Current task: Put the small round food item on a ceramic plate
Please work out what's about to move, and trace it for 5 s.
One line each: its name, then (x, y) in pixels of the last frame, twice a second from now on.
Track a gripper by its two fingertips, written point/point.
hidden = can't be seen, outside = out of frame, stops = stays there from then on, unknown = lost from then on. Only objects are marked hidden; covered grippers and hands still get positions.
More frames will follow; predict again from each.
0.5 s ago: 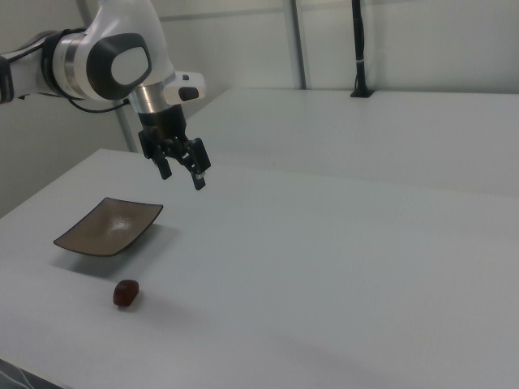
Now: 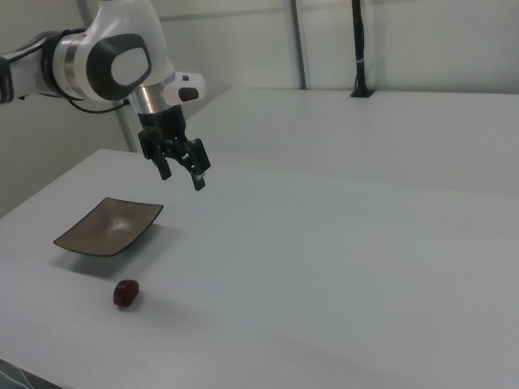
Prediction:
small round brown food item: (126, 293) (126, 293) (126, 293) (126, 293) (125, 293) (123, 293) (121, 293) (116, 261) (111, 226) (112, 220) (115, 229)
gripper: (200, 189)/(169, 179) (194, 194)/(163, 186) (178, 203)/(147, 196) (147, 241)/(115, 235) (144, 266)/(113, 260) (136, 291)/(105, 285) (127, 296)/(117, 294) (112, 282)/(105, 281) (109, 225)/(105, 225) (112, 223)/(110, 221) (113, 232)/(104, 224)

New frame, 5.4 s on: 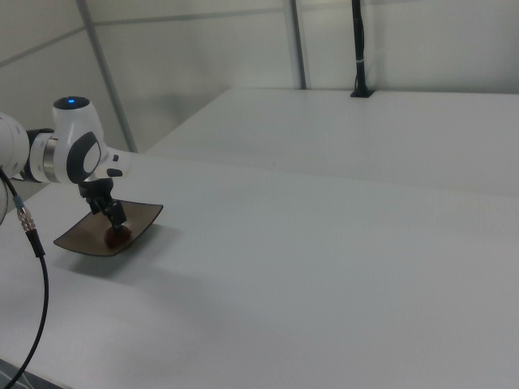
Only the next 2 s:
gripper: (118, 230)/(98, 213) (120, 235)/(97, 223) (140, 228)/(112, 227) (175, 207)/(148, 204) (188, 195)/(160, 184)

